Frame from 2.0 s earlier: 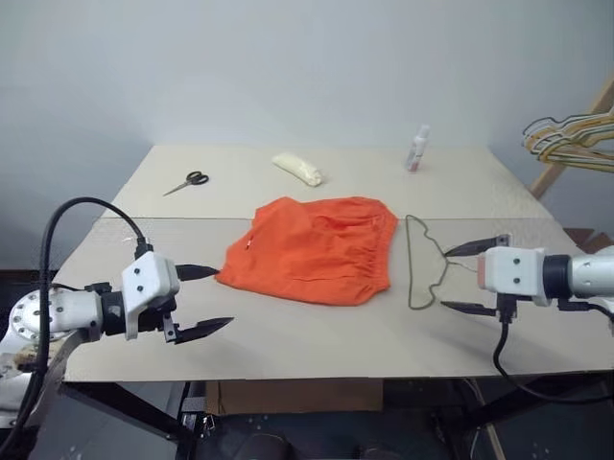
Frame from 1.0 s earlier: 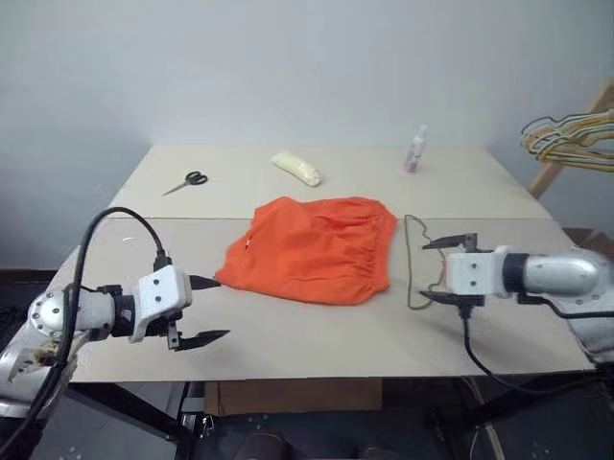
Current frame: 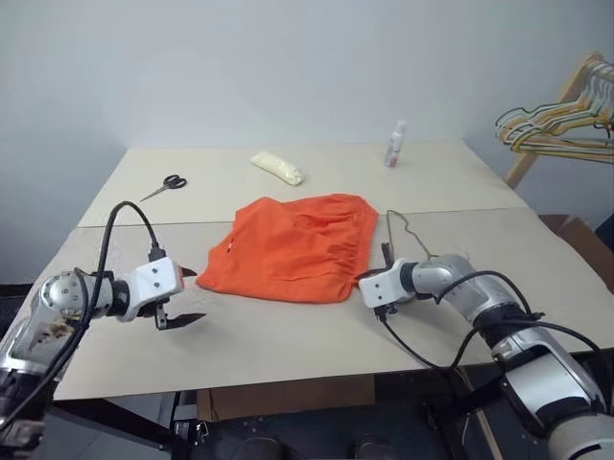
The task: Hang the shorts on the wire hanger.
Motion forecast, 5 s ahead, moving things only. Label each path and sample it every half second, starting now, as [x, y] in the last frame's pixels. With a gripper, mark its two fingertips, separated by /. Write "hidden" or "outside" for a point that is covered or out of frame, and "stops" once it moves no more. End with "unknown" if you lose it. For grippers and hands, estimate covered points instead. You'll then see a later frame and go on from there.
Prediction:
orange shorts: [293, 250] [290, 250] [290, 250] [281, 260] [295, 269] [283, 72] [282, 266] [277, 290] stops
green wire hanger: [412, 257] [408, 256] [404, 256] [401, 254] [412, 263] [402, 253] [394, 254] [404, 256] [407, 256] [412, 255] [412, 257]
left gripper: [199, 274]/[206, 314] [210, 264]/[210, 301] [217, 278]/[217, 283] [195, 305]/[195, 309] [210, 279]/[210, 284] [128, 0]/[130, 2] [182, 323]/[183, 327] [191, 378]/[192, 381] [189, 333]/[186, 387] [237, 288]/[242, 339] [254, 276]/[261, 326]
right gripper: [355, 278]/[359, 284] [353, 279]/[356, 283] [357, 281]/[359, 284] [358, 289]/[360, 292] [373, 262]/[374, 266] [414, 3]/[418, 2] [357, 292]/[359, 296] [370, 316]/[372, 320] [384, 280]/[392, 325] [382, 276]/[400, 303] [388, 278]/[398, 290]

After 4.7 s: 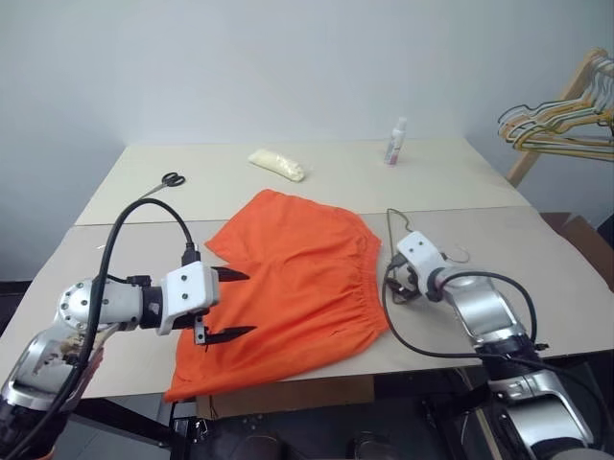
green wire hanger: [412, 255] [412, 258] [410, 259] [406, 257] [400, 224] [371, 182] [329, 169] [319, 173] [308, 174] [292, 171] [296, 168]
left gripper: [250, 277]/[257, 327] [256, 276]/[263, 326] [266, 277]/[271, 330] [273, 276]/[278, 330] [286, 249]/[301, 291] [295, 206]/[323, 221] [297, 173]/[317, 168] [304, 165]/[307, 167] [289, 168]/[292, 171] [263, 169]/[266, 173] [264, 166]/[267, 170]
right gripper: [386, 279]/[401, 297] [389, 278]/[396, 285] [389, 281]/[393, 284] [395, 286]/[398, 289] [400, 260]/[402, 264] [380, 229]/[382, 233] [349, 225]/[348, 229] [346, 229]/[338, 242] [360, 241]/[346, 269] [359, 264]/[357, 292] [327, 267]/[332, 292]

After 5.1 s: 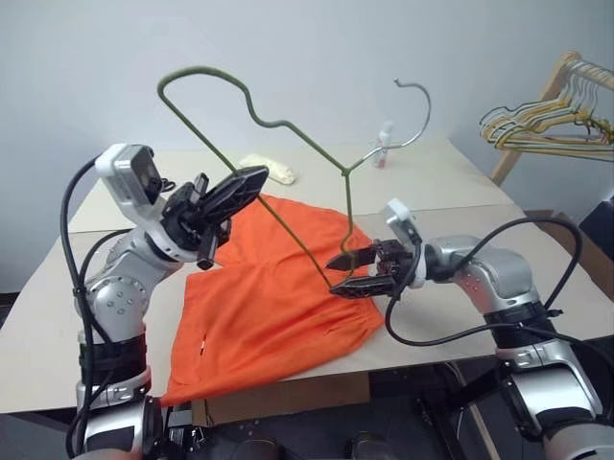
orange shorts: [273, 296] [273, 296] [277, 295] [278, 294] [278, 294] [278, 294] [278, 293] [280, 290] [269, 289] [257, 289] [252, 291]
green wire hanger: [298, 169] [296, 171] [361, 180] [425, 263] [447, 307] [439, 307] [421, 292] [403, 286] [390, 278] [381, 280] [381, 290]
left gripper: [266, 167]/[269, 171] [266, 167]/[269, 172] [280, 248]/[293, 276] [286, 275]/[293, 318] [290, 286]/[292, 337] [292, 291]/[292, 343] [294, 296]/[294, 348] [294, 298]/[296, 350] [295, 300]/[297, 352] [295, 301]/[297, 350] [296, 299]/[299, 346]
right gripper: [324, 266]/[329, 290] [326, 278]/[326, 282] [372, 276]/[372, 279] [446, 339]/[447, 343] [476, 371]/[477, 375] [467, 369]/[468, 373] [447, 349]/[448, 353] [428, 340]/[429, 344] [416, 331]/[417, 335] [414, 335]/[415, 339] [414, 347]/[415, 351]

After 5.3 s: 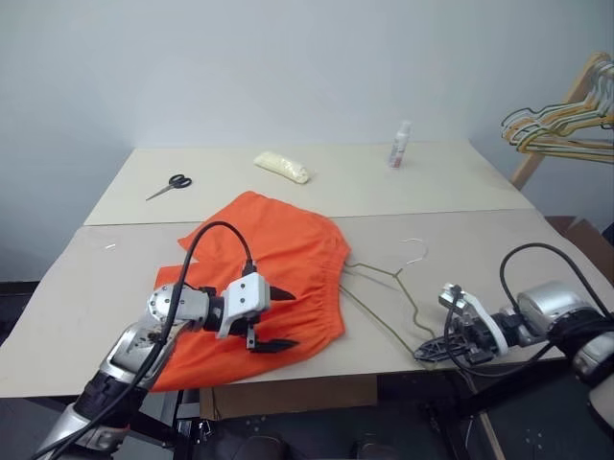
green wire hanger: [382, 296] [376, 288] [371, 282] [370, 271] [377, 251] [394, 257] [417, 296] [408, 301] [399, 290] [383, 277] [368, 253]
left gripper: [296, 298]/[299, 343] [293, 301]/[296, 346] [289, 304]/[291, 348] [287, 307]/[290, 351] [287, 308]/[290, 352] [290, 307]/[291, 351] [292, 305]/[294, 350] [291, 304]/[293, 349] [291, 305]/[292, 350] [291, 307]/[292, 351] [293, 303]/[296, 347]
right gripper: [413, 354]/[413, 357] [405, 344]/[406, 348] [398, 336]/[399, 340] [393, 323]/[394, 327] [392, 303]/[393, 307] [411, 309]/[412, 313] [445, 356]/[446, 360] [437, 360]/[438, 363] [426, 347]/[427, 351] [408, 334]/[408, 338] [387, 306]/[388, 310]

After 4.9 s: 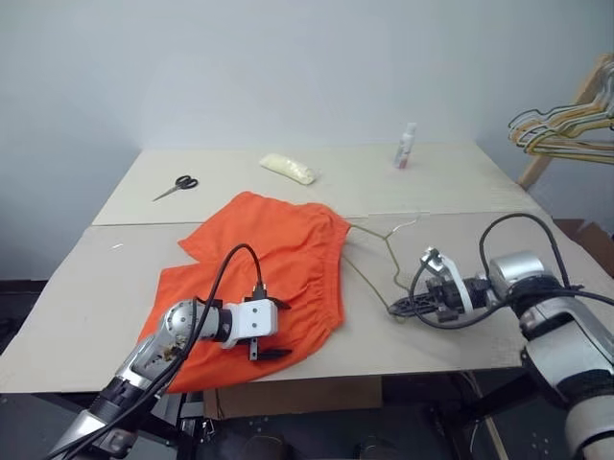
orange shorts: [251, 288] [261, 284] [254, 290] [244, 297] [241, 299] [239, 300] [237, 299] [237, 297] stops
green wire hanger: [368, 256] [367, 241] [370, 246] [358, 241] [341, 241] [334, 234] [330, 220] [333, 201] [334, 197] stops
left gripper: [291, 307]/[293, 351] [302, 288]/[310, 332] [281, 193]/[299, 237] [285, 170]/[288, 215] [298, 198]/[287, 239] [296, 204]/[285, 232] [288, 203]/[285, 210] [293, 192]/[291, 196] [291, 189]/[289, 193] stops
right gripper: [388, 309]/[389, 312] [387, 298]/[388, 302] [398, 307]/[399, 311] [397, 295]/[398, 299] [389, 287]/[390, 291] [383, 275]/[384, 279] [378, 257]/[379, 261] [370, 249]/[362, 260] [351, 277]/[338, 286] [334, 294]/[320, 301] [323, 290]/[322, 294]

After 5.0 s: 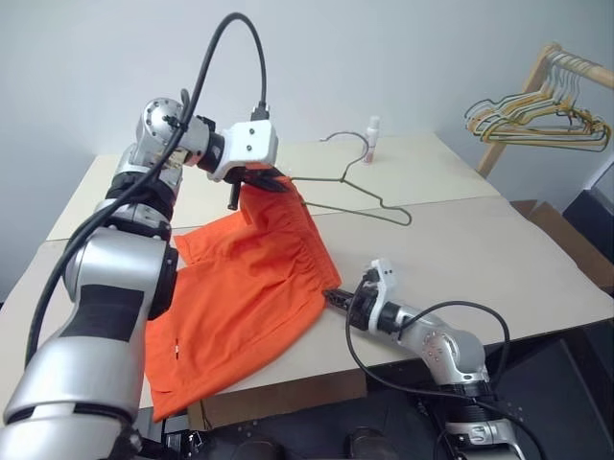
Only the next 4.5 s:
orange shorts: [239, 292] [281, 300] [292, 307] [296, 307] [296, 309] [288, 310] [288, 310] [288, 310] [289, 308] [299, 299]
green wire hanger: [335, 193] [311, 190] [291, 222] [293, 216] [283, 231] stops
left gripper: [290, 188]/[288, 192] [261, 191]/[259, 195] [236, 218]/[234, 223] [241, 218]/[239, 223] [235, 228]/[233, 233] stops
right gripper: [323, 290]/[322, 294] [375, 273]/[374, 277] [385, 264]/[385, 267] [388, 265]/[388, 269] [396, 264]/[396, 268] [393, 263]/[390, 268] [378, 265]/[371, 271] [366, 267]/[355, 277] [361, 269]/[360, 272] [381, 256]/[381, 259]

